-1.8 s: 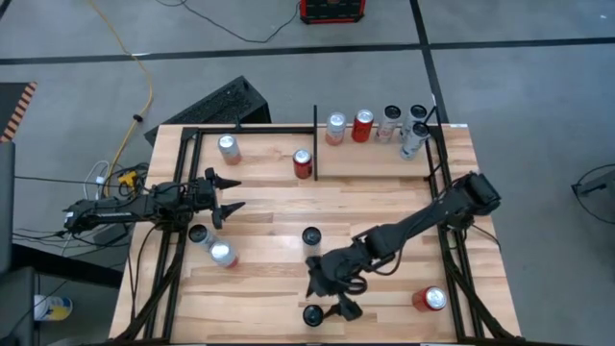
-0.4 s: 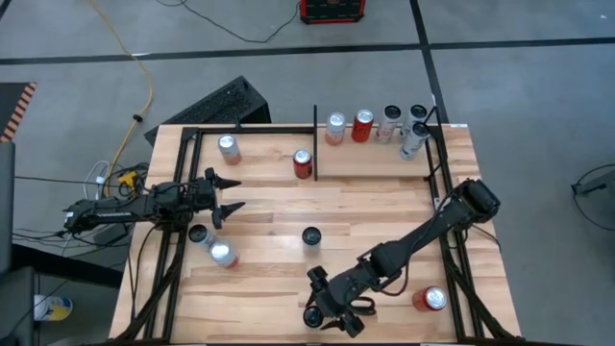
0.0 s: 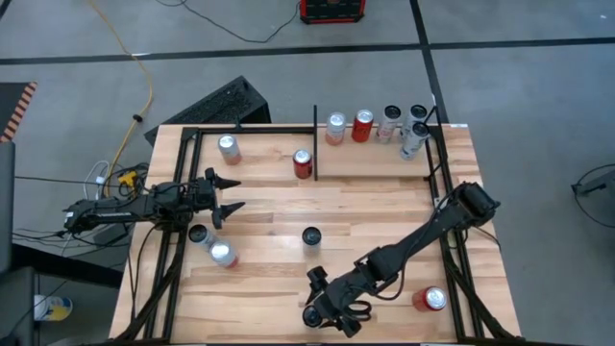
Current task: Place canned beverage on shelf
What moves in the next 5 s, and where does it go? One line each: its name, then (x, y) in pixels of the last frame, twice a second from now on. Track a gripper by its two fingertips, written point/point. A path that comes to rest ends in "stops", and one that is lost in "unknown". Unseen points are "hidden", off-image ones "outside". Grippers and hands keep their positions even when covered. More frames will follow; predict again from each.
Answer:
slim white can with black top: (312, 316) (312, 316) (310, 318) (314, 302) (318, 286) (335, 250) (368, 189) (375, 156) (373, 149) stops
robot's right gripper: (320, 329)/(307, 306) (319, 329)/(306, 306) (317, 329)/(305, 309) (310, 323)/(299, 304) (310, 312)/(300, 294) (341, 262)/(337, 242) (371, 188)/(376, 171) (372, 149)/(382, 136) (369, 147)/(380, 135) (370, 146)/(382, 131) (370, 130)/(386, 123)

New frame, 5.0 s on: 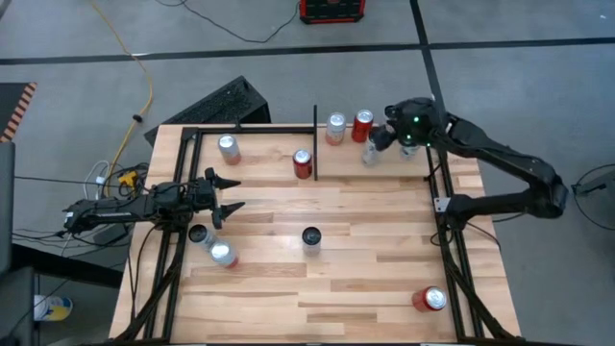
slim white can with black top: (373, 147) (372, 148) (371, 149) (371, 149) (371, 150) (371, 149) (369, 150) (363, 153) (357, 156) stops
robot's right gripper: (370, 130)/(386, 123) (361, 140)/(379, 135) (364, 138)/(384, 133) (368, 138)/(387, 134) (368, 141)/(387, 137) (367, 144)/(382, 138) (369, 147)/(381, 137) (360, 150)/(368, 137) (356, 154)/(363, 139) (356, 153)/(365, 136) (353, 140)/(364, 125)

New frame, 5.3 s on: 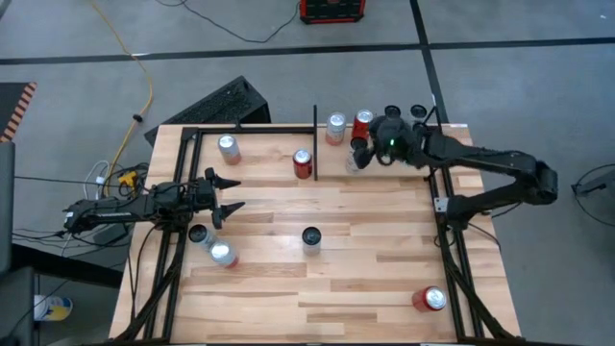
robot's right gripper: (351, 142)/(367, 130) (350, 150)/(369, 139) (349, 148)/(366, 138) (341, 150)/(359, 140) (341, 153)/(357, 141) (345, 148)/(361, 135) (345, 150)/(362, 138) (345, 149)/(362, 138) (356, 152)/(372, 141) (355, 148)/(371, 137) (347, 148)/(364, 134)

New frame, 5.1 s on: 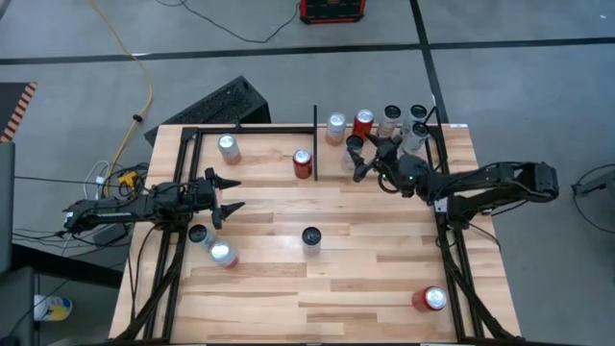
robot's right gripper: (348, 147)/(365, 133) (344, 149)/(362, 137) (341, 151)/(358, 139) (345, 147)/(358, 138) (342, 149)/(351, 138) (345, 148)/(352, 135) (344, 150)/(353, 135) (350, 143)/(359, 126) (348, 137)/(365, 127) (346, 141)/(366, 136) (344, 141)/(364, 137)

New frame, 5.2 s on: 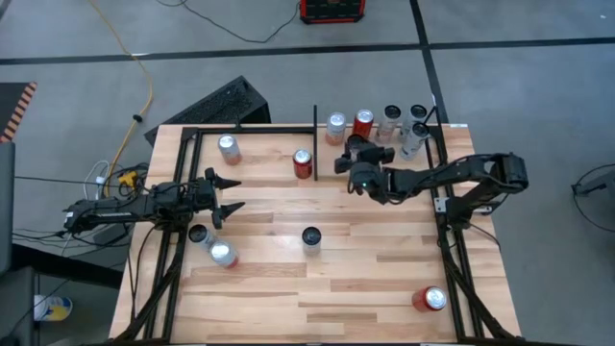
slim white can with black top: (354, 154) (356, 153) (365, 154) (381, 154) (389, 152) stops
robot's right gripper: (346, 143)/(365, 140) (348, 144)/(366, 141) (359, 146)/(376, 143) (377, 144)/(394, 142) (383, 144)/(401, 143) (382, 141)/(403, 139) (366, 136)/(388, 128) (370, 175)/(383, 164) (390, 178)/(390, 178) (383, 172)/(383, 172) (382, 166)/(382, 166)

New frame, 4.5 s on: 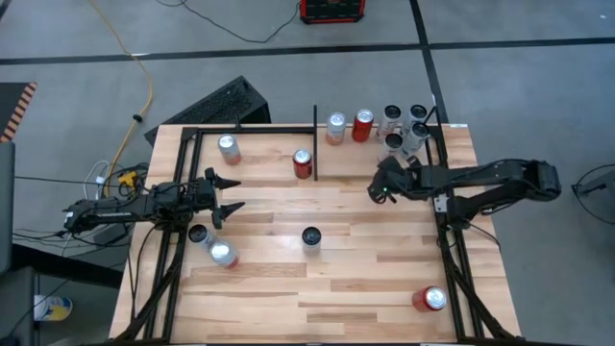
robot's right gripper: (383, 172)/(383, 172) (382, 166)/(382, 166) (383, 161)/(383, 160) (379, 170)/(379, 170) (385, 167)/(385, 167) (389, 161)/(389, 161) (388, 156)/(388, 156) (389, 155)/(389, 155) (389, 153)/(389, 153) (380, 163)/(381, 162) (365, 237)/(365, 237)

